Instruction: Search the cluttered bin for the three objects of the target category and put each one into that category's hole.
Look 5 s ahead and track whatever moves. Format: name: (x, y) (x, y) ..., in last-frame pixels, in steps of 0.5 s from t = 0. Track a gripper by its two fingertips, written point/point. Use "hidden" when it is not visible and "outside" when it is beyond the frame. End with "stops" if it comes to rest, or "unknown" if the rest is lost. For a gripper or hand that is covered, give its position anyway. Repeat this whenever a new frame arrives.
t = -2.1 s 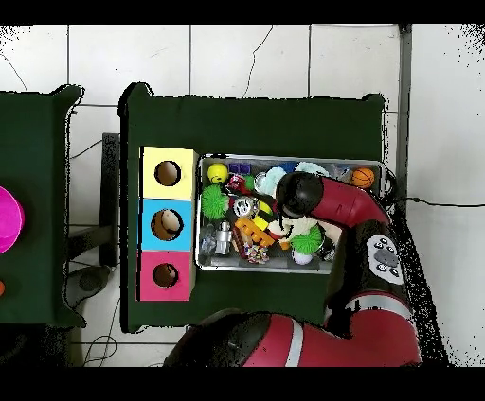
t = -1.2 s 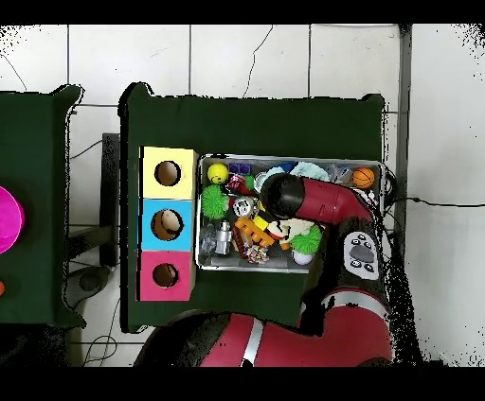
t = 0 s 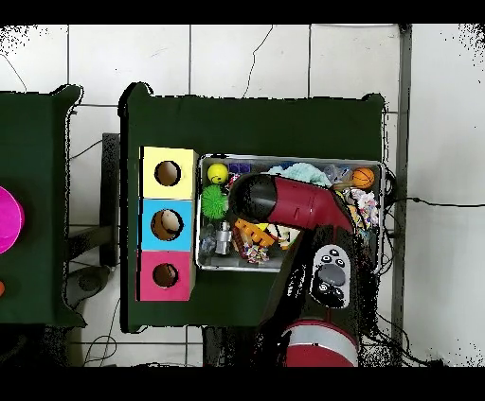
gripper: (269, 187)/(284, 191) (270, 188)/(284, 192) (277, 189)/(291, 194) (298, 190)/(311, 196) (308, 187)/(322, 193) (310, 186)/(324, 193) (307, 186)/(321, 192) (299, 188)/(313, 194) (281, 189)/(295, 194) (276, 189)/(290, 194) (274, 184)/(288, 189)

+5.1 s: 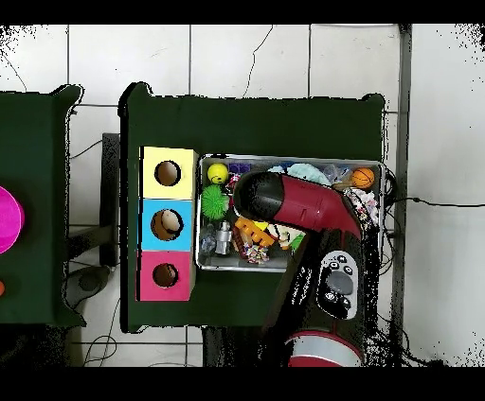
gripper: (274, 183)/(288, 188) (273, 182)/(288, 187) (271, 190)/(285, 195) (260, 201)/(274, 206) (252, 210)/(266, 215) (254, 211)/(268, 216) (262, 211)/(275, 216) (264, 201)/(278, 206) (258, 189)/(272, 194) (246, 181)/(260, 187) (241, 174)/(253, 181)

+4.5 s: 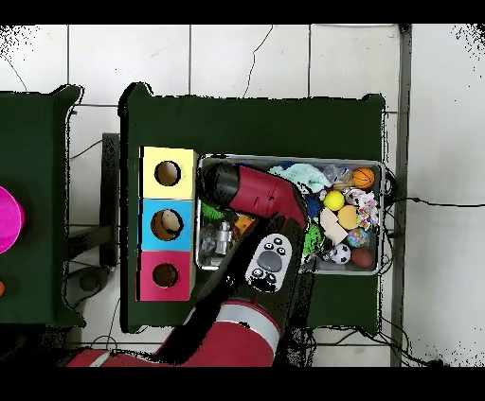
gripper: (245, 179)/(258, 185) (241, 174)/(253, 181) (238, 170)/(250, 177) (236, 170)/(248, 177) (241, 171)/(246, 174) (253, 171)/(253, 171) (270, 175)/(270, 175) (282, 185)/(282, 185) (274, 188)/(274, 188) (255, 187)/(255, 187) (248, 188)/(248, 188)

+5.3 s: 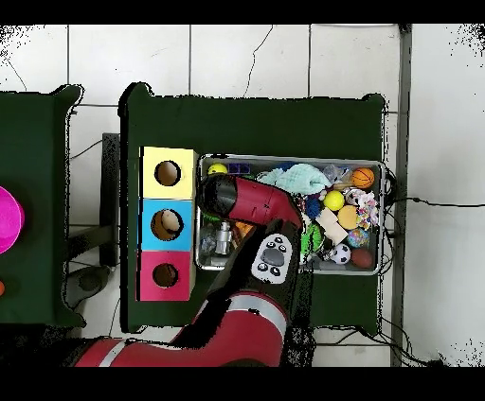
light blue knitted cloth: (294, 181) (294, 181) (296, 181) (305, 181) (309, 182) (313, 182) (319, 183) (324, 186) (324, 187) (319, 186) (312, 185)
cream work glove: (286, 219) hidden (287, 219) (290, 219) (293, 218) (294, 217) (297, 217) (295, 214) (293, 213) (290, 213) (286, 214)
gripper: (248, 187)/(250, 188) (249, 188)/(261, 195) (259, 188)/(271, 196) (292, 189)/(303, 198) (303, 187)/(315, 196) (313, 188)/(325, 196) (326, 193)/(338, 201) (335, 197)/(346, 205) (333, 199)/(346, 206) (314, 194)/(326, 200) (284, 191)/(298, 195)

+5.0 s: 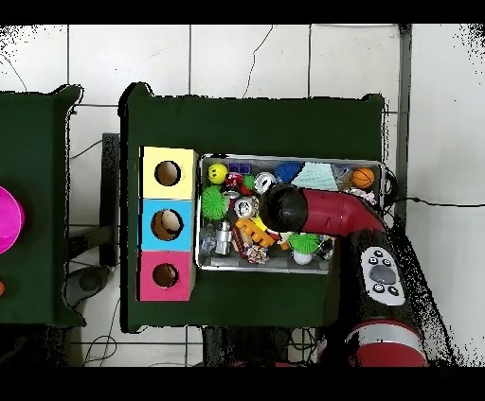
gripper: (285, 191)/(299, 195) (285, 191)/(298, 195) (294, 193)/(308, 198) (319, 208)/(332, 215) (332, 225)/(346, 234) (309, 224)/(323, 231) (296, 222)/(309, 228) (290, 214)/(304, 220) (291, 202)/(305, 207) (290, 199)/(304, 204) (288, 199)/(301, 204)

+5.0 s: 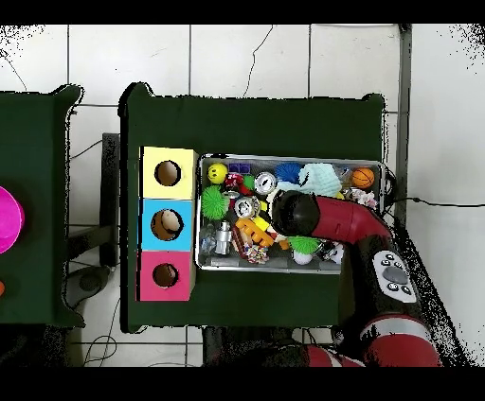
light blue knitted cloth: (314, 185) (314, 185) (314, 185) (314, 185) (314, 185) (314, 185) (313, 185) (310, 186) (305, 187) stops
gripper: (288, 199)/(301, 204) (288, 198)/(301, 203) (286, 197)/(299, 202) (286, 197)/(299, 202) (288, 196)/(301, 201) (295, 198)/(295, 198) (295, 200)/(295, 200) (287, 210)/(287, 210) (268, 206)/(268, 206) (257, 206)/(257, 206) (261, 207)/(261, 207)

